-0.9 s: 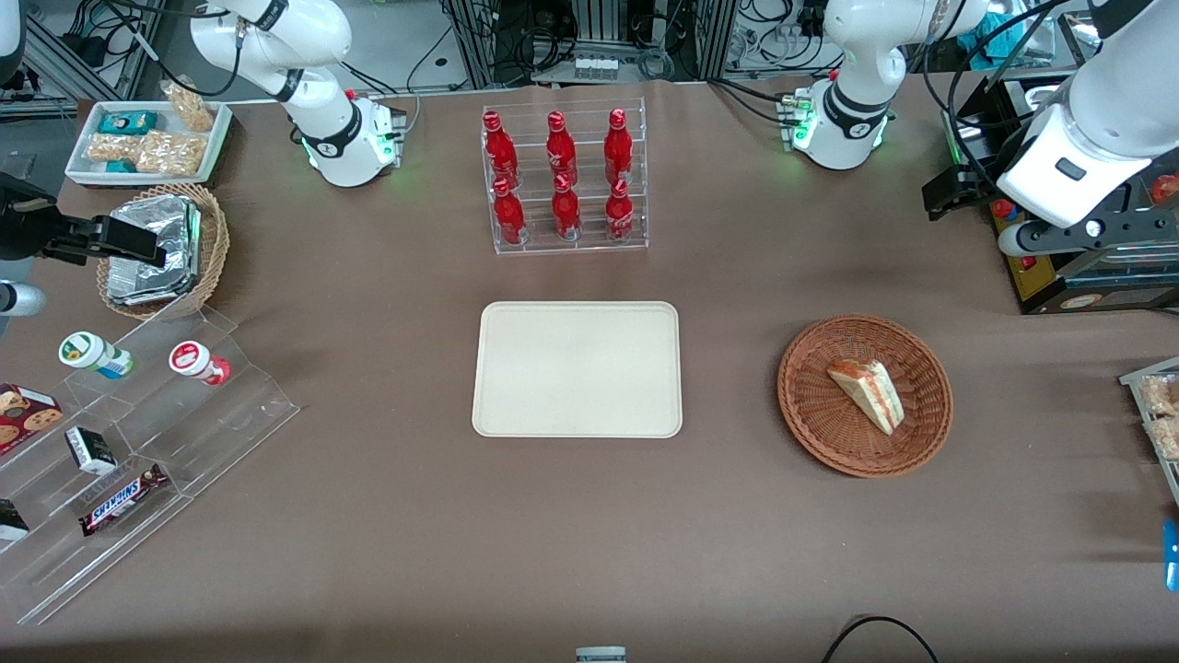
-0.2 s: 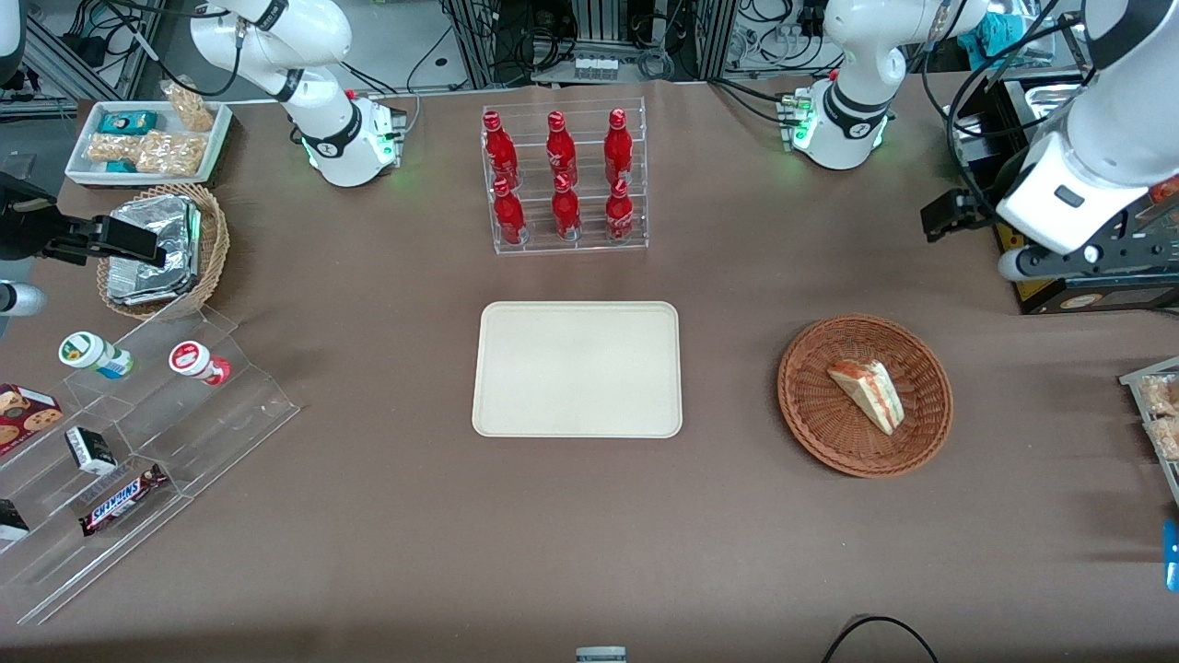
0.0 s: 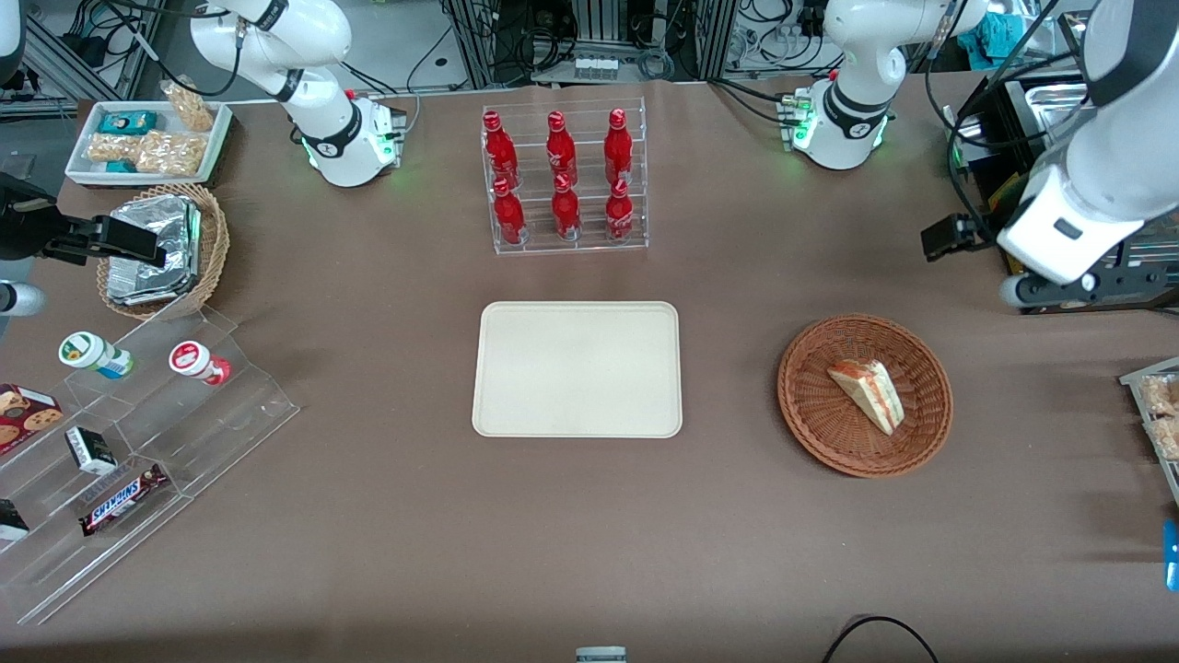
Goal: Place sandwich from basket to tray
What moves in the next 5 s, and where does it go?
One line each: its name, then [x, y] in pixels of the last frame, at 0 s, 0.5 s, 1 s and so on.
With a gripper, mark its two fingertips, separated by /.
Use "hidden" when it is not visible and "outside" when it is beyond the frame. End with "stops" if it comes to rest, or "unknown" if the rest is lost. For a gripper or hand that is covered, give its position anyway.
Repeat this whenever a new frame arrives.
wrapped triangular sandwich: [868, 392] [868, 392] [868, 392] [868, 392] [868, 392] [865, 389] [859, 378] [733, 354] [630, 357] [586, 350] [569, 352]
gripper: [932, 254]/[1008, 245] [893, 332]/[955, 322] [866, 363]/[915, 344] [851, 387]/[893, 363] [851, 396]/[891, 371] [859, 391]/[877, 379] [862, 371]/[869, 368] [730, 328]/[738, 327] [619, 333]/[631, 333] [579, 329]/[591, 329] [560, 336]/[597, 336]

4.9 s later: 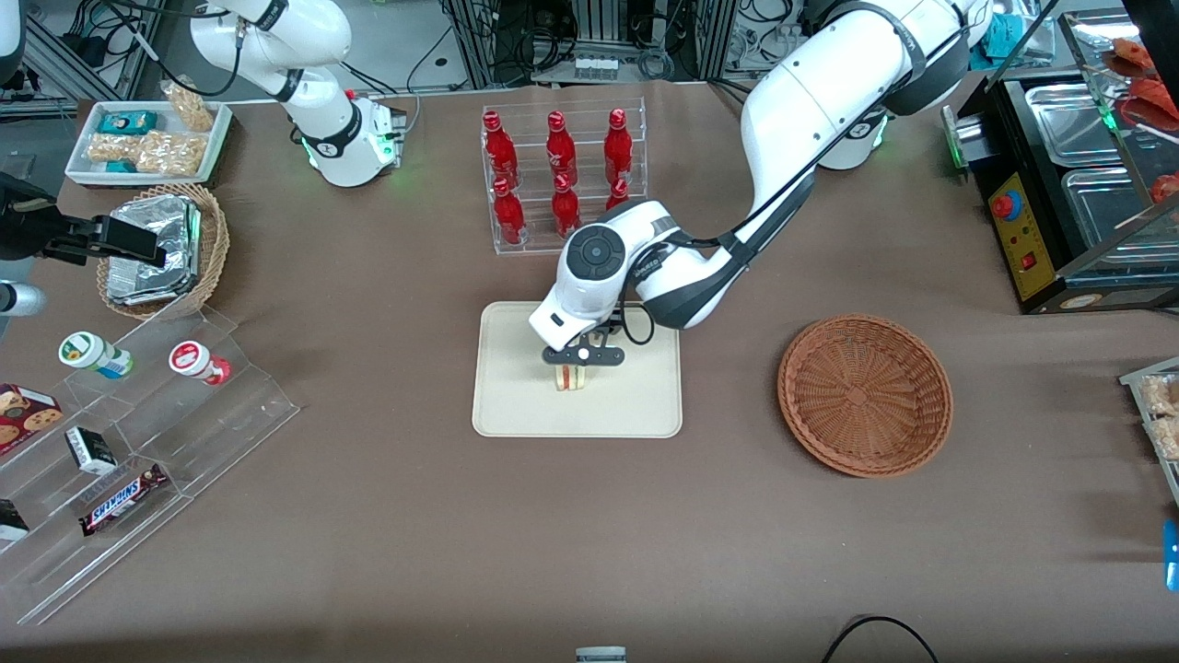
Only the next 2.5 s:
gripper: [560, 334]/[595, 335] [613, 354]/[666, 347] [796, 302]/[860, 296] [934, 221]/[1011, 213] [964, 211]/[1043, 199] [959, 192]/[1036, 180]

